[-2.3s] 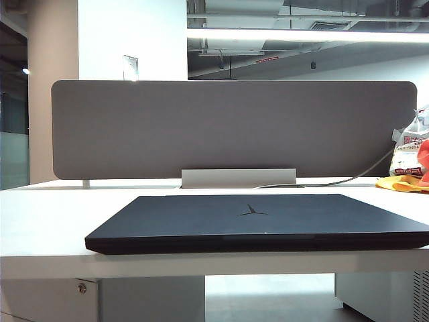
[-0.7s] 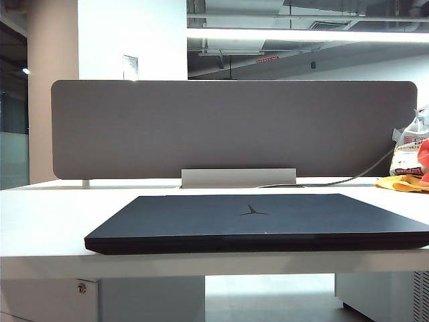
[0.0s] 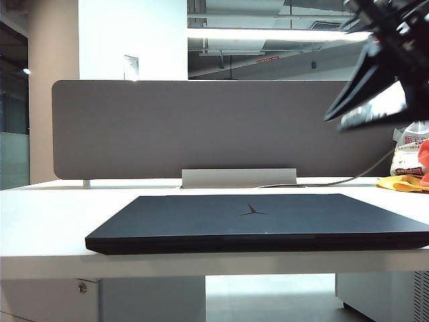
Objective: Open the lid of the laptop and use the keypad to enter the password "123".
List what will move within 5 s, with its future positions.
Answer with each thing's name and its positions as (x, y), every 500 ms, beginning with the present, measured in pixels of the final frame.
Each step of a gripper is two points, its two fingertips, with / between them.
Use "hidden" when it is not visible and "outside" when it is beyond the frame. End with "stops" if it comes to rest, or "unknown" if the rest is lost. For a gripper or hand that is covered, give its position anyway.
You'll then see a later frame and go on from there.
black laptop: (252, 224) (252, 224) (252, 224) (252, 224) (252, 224) (252, 224) (252, 223) (250, 211) (248, 180) (248, 171) (248, 173)
robot's left gripper: outside outside outside outside outside outside outside outside outside outside (112, 58)/(112, 58)
robot's right gripper: (327, 119)/(337, 129) (297, 127)/(334, 169) (300, 149)/(344, 205) (251, 163)/(295, 222) (246, 199)/(279, 243) (244, 215)/(274, 257) (246, 217)/(249, 222) (248, 183)/(248, 184) (233, 104)/(233, 104) (219, 59)/(220, 60) (251, 134)/(251, 134)

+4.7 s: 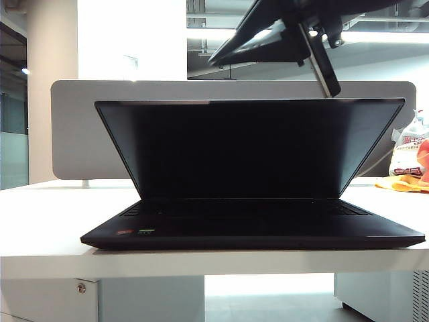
black laptop: (248, 173) (248, 173) (248, 173) (248, 173) (249, 166) (248, 158) stops
robot's left gripper: outside (149, 98)/(149, 98) (149, 5)/(149, 5) outside outside outside outside outside outside outside outside
robot's right gripper: (213, 68)/(213, 68) (287, 147)/(288, 147) (312, 168)/(313, 168) (296, 168)/(296, 168) (291, 137)/(292, 138) (298, 118)/(298, 118) (279, 105)/(279, 105) (289, 99)/(289, 99) (289, 95)/(289, 95) (290, 101)/(290, 101) (307, 98)/(308, 98)

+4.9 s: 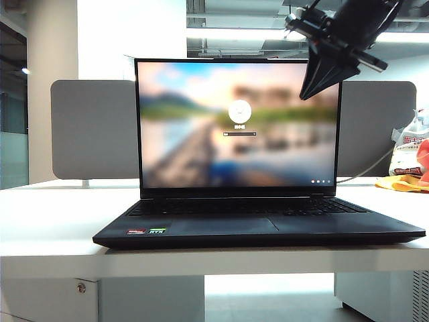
robot's right gripper: (302, 98)/(302, 98) (333, 155)/(334, 155) (324, 196)/(324, 197) (321, 206)/(322, 206) (329, 200)/(330, 200) (334, 203)/(334, 203) (341, 196)/(342, 196) (345, 207)/(345, 207) (345, 141)/(345, 141) (376, 74)/(376, 74) outside

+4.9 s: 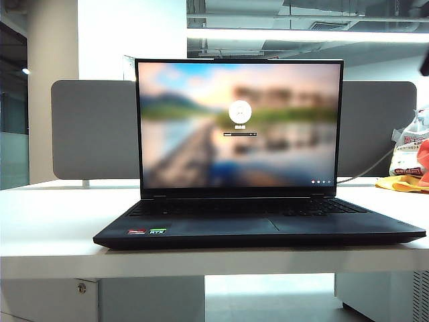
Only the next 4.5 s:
robot's right gripper: (424, 72)/(425, 72) outside outside outside outside outside outside outside outside outside

